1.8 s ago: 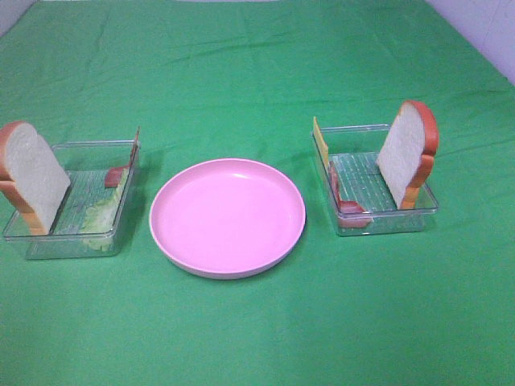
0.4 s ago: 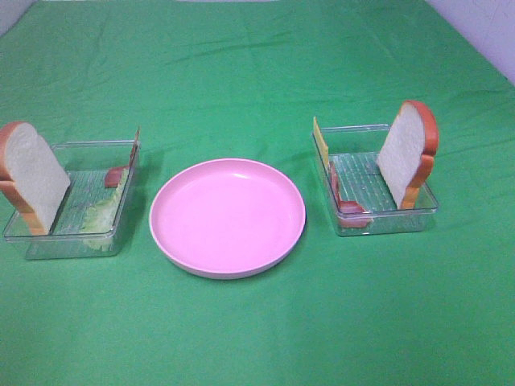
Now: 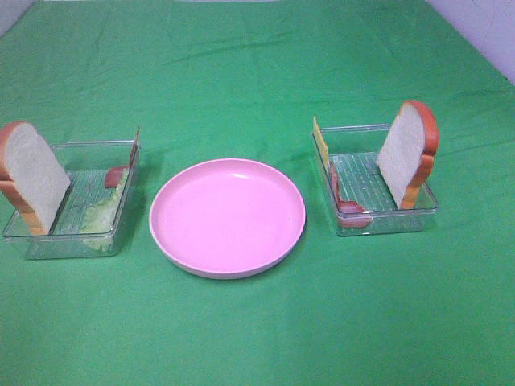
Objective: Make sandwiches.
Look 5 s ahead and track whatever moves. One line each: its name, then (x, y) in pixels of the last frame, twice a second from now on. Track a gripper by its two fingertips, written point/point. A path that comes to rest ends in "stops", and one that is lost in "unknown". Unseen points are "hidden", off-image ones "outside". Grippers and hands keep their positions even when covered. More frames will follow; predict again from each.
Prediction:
white bread slice: (32, 177) (32, 177) (32, 177) (32, 177) (32, 177) (32, 177) (33, 177) (33, 173) (62, 101) (139, 83) (213, 148)
left gripper: outside outside outside (27, 134)/(0, 141) (26, 138)/(0, 142) (30, 145)/(0, 147) (43, 163)/(3, 161) (29, 160)/(9, 157) (50, 78)/(31, 81) (122, 59)/(103, 65) (200, 130)/(182, 136)

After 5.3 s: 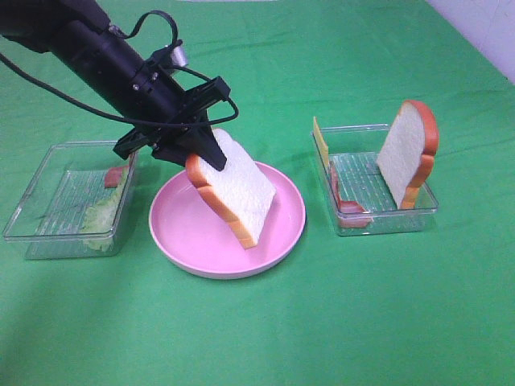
white bread slice: (232, 187) (239, 196) (246, 204) (238, 212) (229, 220) stops
pale green lettuce leaf: (105, 214) (105, 214) (105, 214) (105, 214) (105, 214) (105, 214) (105, 214) (105, 214) (110, 205) (121, 188) (177, 181)
left gripper: (222, 169)/(204, 175) (233, 177)/(215, 184) (245, 186)/(226, 193) (204, 179)/(161, 181) (163, 173)/(96, 170) (144, 189)/(87, 181) (145, 198)/(101, 193) (136, 199)/(115, 196) (131, 190)/(121, 187) (133, 172)/(124, 170) (181, 165)/(174, 163)

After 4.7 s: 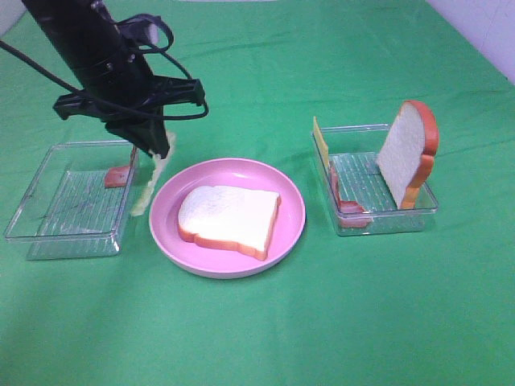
pale green lettuce leaf: (155, 173) (196, 188) (236, 204) (237, 209) (233, 212) (229, 214) stops
left gripper: (165, 158)/(158, 156) (195, 171)/(188, 169) (225, 184)/(219, 182) (229, 192)/(222, 189) (213, 160)/(185, 158) (186, 114)/(130, 111) (138, 128)/(83, 126) (154, 140)/(106, 139) (152, 141)/(108, 142) (150, 145)/(110, 146) (148, 150)/(112, 151)

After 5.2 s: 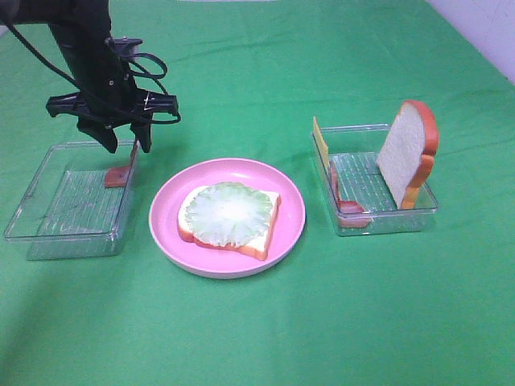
bacon strip: (126, 165) (124, 162) (130, 135) (209, 112) (271, 176) (246, 189) (277, 187) (253, 199) (241, 202) (230, 205) (220, 208)
left gripper: (147, 152)/(113, 153) (135, 148)/(129, 146) (133, 118)/(127, 117) (205, 90)/(199, 90) (268, 154)/(262, 154) (238, 172)/(232, 172) (274, 162)/(269, 163) (241, 172)/(234, 172) (242, 163)/(213, 157) (244, 153)/(191, 143) (245, 145)/(172, 130)

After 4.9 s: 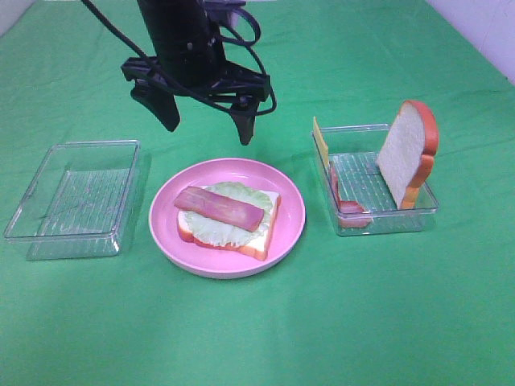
bacon strip: (344, 202) (344, 202) (344, 202) (344, 202) (344, 202) (344, 202) (344, 202) (344, 202) (344, 198) (343, 186) (341, 173)
right gripper: outside outside outside outside outside outside (434, 109)/(492, 117) (367, 142)/(418, 141) (320, 165)/(361, 157) (328, 161)/(352, 156) (336, 157)/(343, 155)

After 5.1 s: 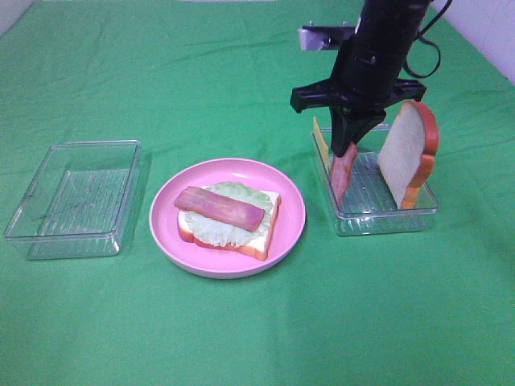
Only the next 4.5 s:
bacon strip: (341, 171) (291, 147) (212, 126) (181, 142) (201, 186) (216, 204) (222, 205) stops
right gripper: (337, 156)/(342, 155) (290, 123)/(296, 126) (210, 94)/(215, 101) (185, 113)/(190, 119) (219, 164)/(224, 168) (238, 182)/(254, 183) (259, 160)/(290, 156) (286, 132)/(326, 122) (299, 142)/(332, 132) (311, 150)/(339, 142)

